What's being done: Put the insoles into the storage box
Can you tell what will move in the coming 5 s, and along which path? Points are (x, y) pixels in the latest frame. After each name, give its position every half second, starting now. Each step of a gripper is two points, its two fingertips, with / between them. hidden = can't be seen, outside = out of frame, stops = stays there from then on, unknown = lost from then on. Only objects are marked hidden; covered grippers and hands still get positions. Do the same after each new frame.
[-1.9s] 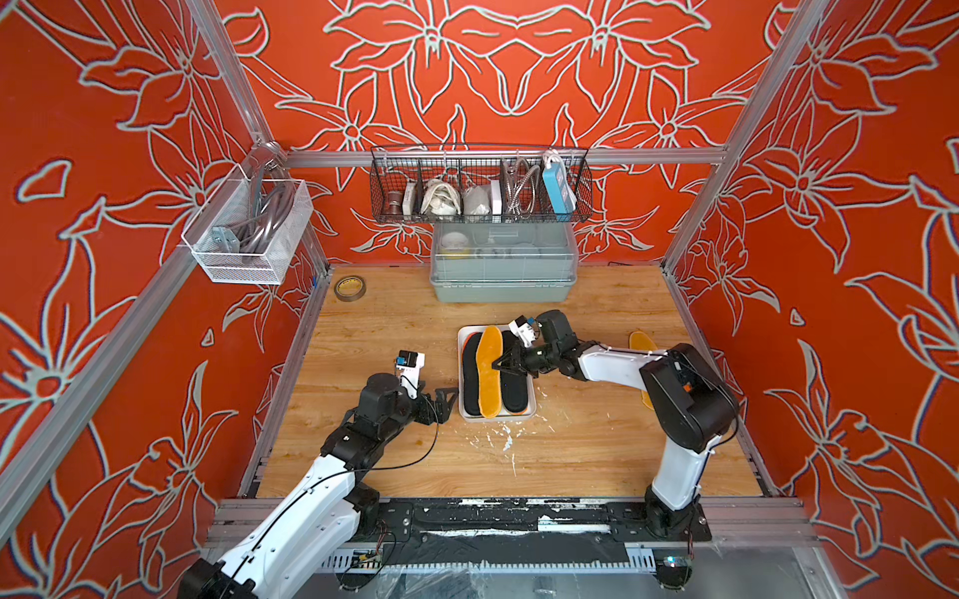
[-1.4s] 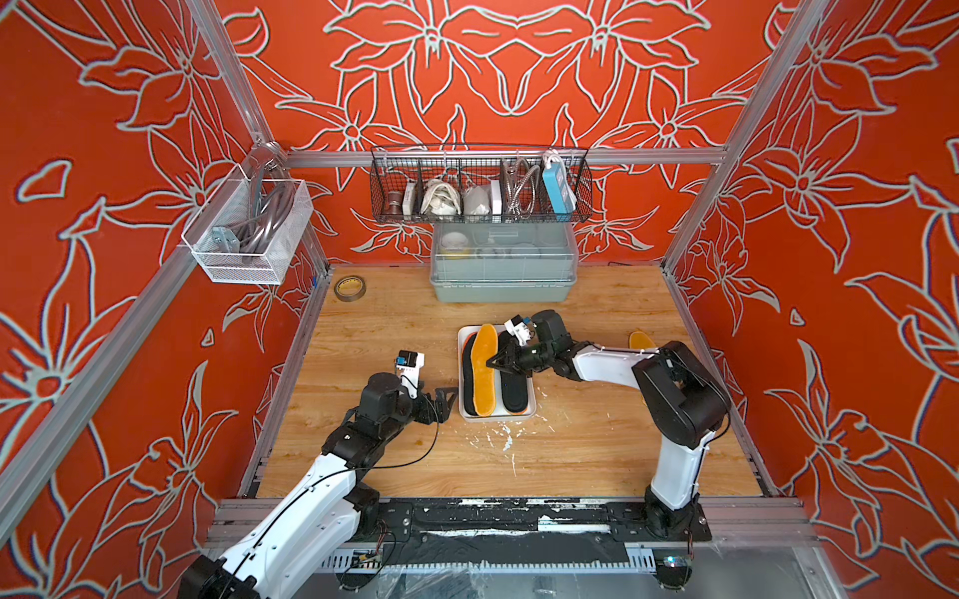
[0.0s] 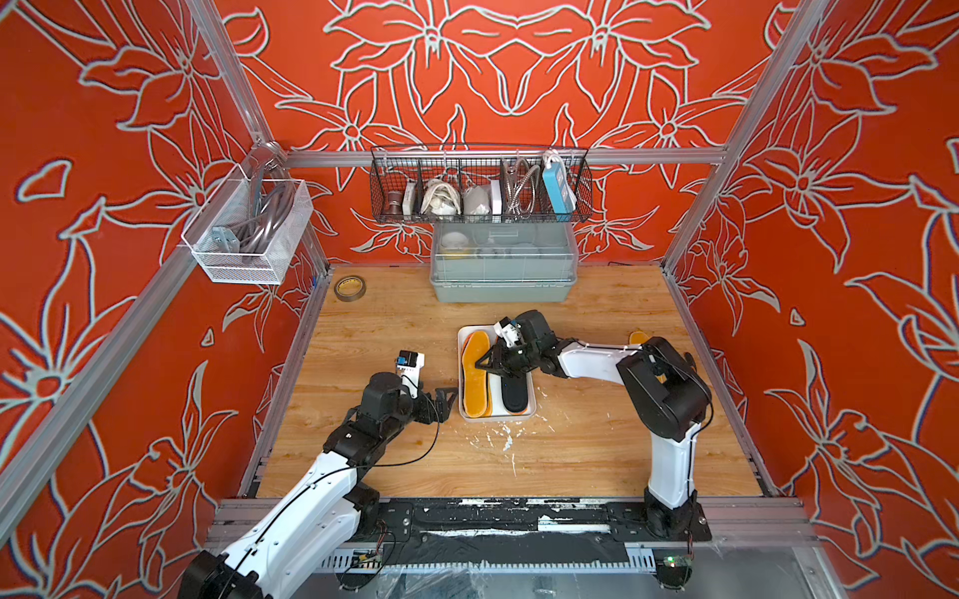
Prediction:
yellow insole: (649, 370) (649, 370) (649, 370) (649, 370) (649, 370) (649, 370) (649, 370) (649, 370) (649, 370) (646, 368) (614, 366)
robot's left gripper: (425, 385)/(456, 391) (424, 385)/(456, 391) (424, 385)/(456, 390) (424, 385)/(456, 390) (423, 385)/(455, 390) (424, 384)/(456, 388) (465, 342)/(498, 351) (535, 362)/(566, 380) (523, 364)/(551, 380) (522, 364)/(551, 380) (512, 364)/(542, 380)
robot's right gripper: (475, 365)/(480, 369) (472, 368)/(481, 371) (470, 368)/(480, 370) (474, 370)/(490, 369) (472, 381)/(489, 379) (476, 382)/(499, 377) (553, 339)/(579, 339) (619, 356)/(645, 365) (606, 358)/(625, 367) (628, 359)/(652, 370) (601, 355)/(618, 366)

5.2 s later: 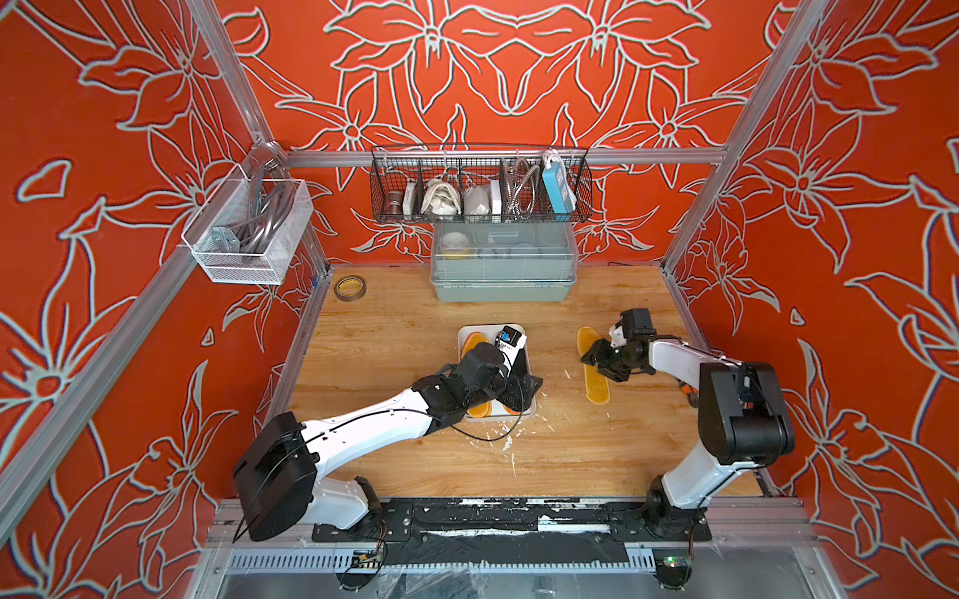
yellow insole: (593, 365) (587, 369) (584, 370) (583, 366) (580, 361) (577, 361) (574, 362) (574, 362) (572, 362) (565, 358) (532, 352)
robot's left gripper: (512, 365)/(541, 381) (514, 370)/(543, 387) (518, 372)/(546, 389) (519, 371)/(546, 385) (541, 360)/(562, 363) (559, 370)/(574, 370) (565, 367)/(569, 368) (558, 367)/(568, 367) (557, 367)/(569, 367) (569, 364)/(570, 364) (526, 347)/(526, 347)
robot's right gripper: (582, 360)/(597, 371) (588, 348)/(605, 357) (589, 369)/(602, 374) (591, 369)/(591, 369) (590, 361)/(590, 362) (585, 364)/(586, 364) (582, 363)/(583, 364) stops

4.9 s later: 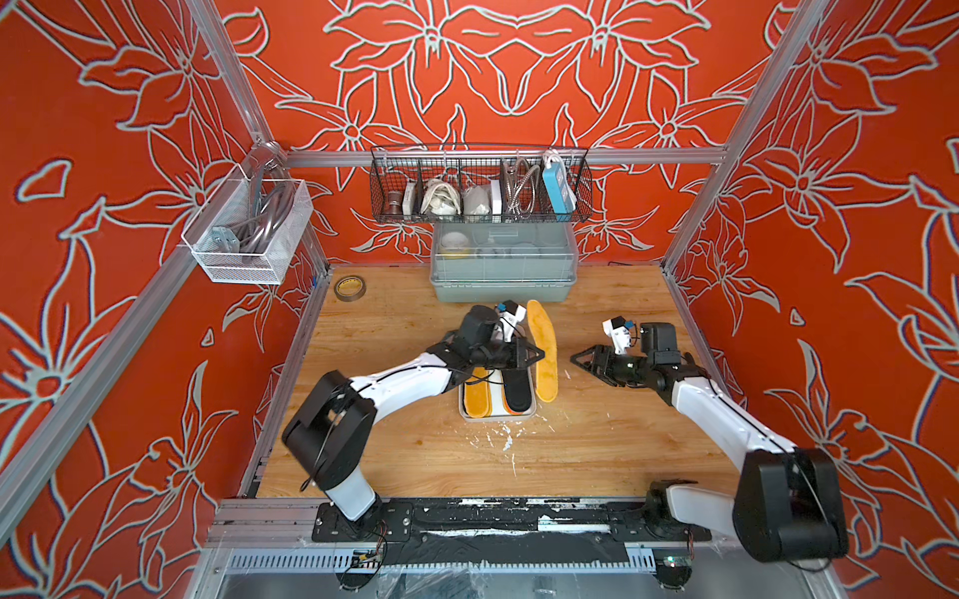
yellow insole: (542, 350) (502, 359) (515, 367) stops
robot's left gripper: (542, 355)/(543, 355) (500, 363)/(501, 363) (516, 370)/(516, 369) (514, 369)/(514, 369) (512, 370)/(518, 368) (499, 363)/(514, 360) (437, 340)/(470, 344) (357, 371)/(396, 364) (363, 363)/(399, 358) (372, 367)/(407, 365) (374, 350)/(409, 349)
robot's right gripper: (571, 359)/(582, 366) (567, 389)/(586, 389) (570, 383)/(591, 383) (571, 381)/(592, 381) (570, 382)/(592, 382) (570, 383)/(592, 383) (576, 360)/(604, 363) (603, 341)/(642, 343) (625, 336)/(666, 342) (621, 349)/(661, 352) (609, 354)/(646, 353)

